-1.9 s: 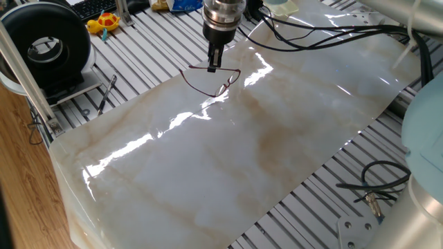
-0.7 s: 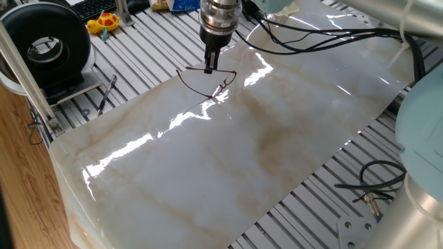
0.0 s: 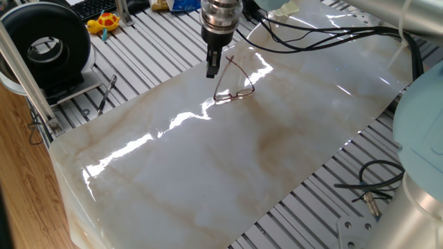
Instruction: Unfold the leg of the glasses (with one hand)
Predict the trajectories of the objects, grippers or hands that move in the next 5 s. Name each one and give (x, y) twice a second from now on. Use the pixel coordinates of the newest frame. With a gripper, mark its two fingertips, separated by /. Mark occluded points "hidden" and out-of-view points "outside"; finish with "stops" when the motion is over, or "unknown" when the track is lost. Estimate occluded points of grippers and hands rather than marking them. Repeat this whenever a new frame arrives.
gripper: (209, 77)/(210, 65) (214, 72)/(215, 62) (218, 64)/(218, 63) (221, 62)/(221, 61) (223, 60)/(223, 59) (225, 58)/(225, 57) (224, 56)/(224, 56) (225, 57)/(225, 56) (223, 60)/(223, 60) (225, 60)/(225, 60) (238, 57)/(238, 57)

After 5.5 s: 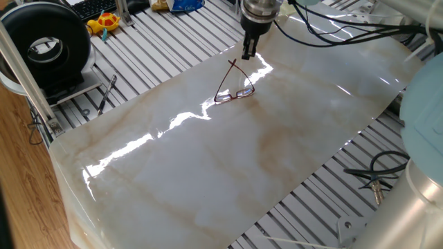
gripper: (245, 58)/(245, 58) (242, 62)/(242, 62) (234, 62)/(234, 61) (226, 60)/(226, 60) (223, 60)/(223, 60) (223, 60)/(224, 60) (226, 61)/(226, 60) (228, 64)/(228, 63) (227, 66)/(227, 66) stops

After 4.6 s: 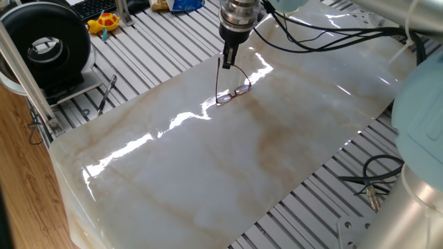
gripper: (226, 67)/(226, 67) (227, 66)/(227, 66) (230, 64)/(230, 63) (230, 64)/(230, 64) (231, 67)/(231, 67) (229, 71)/(229, 70) (226, 69)/(226, 69) (230, 62)/(230, 62) (234, 62)/(234, 61) (234, 62)/(235, 61) (231, 64)/(231, 64)

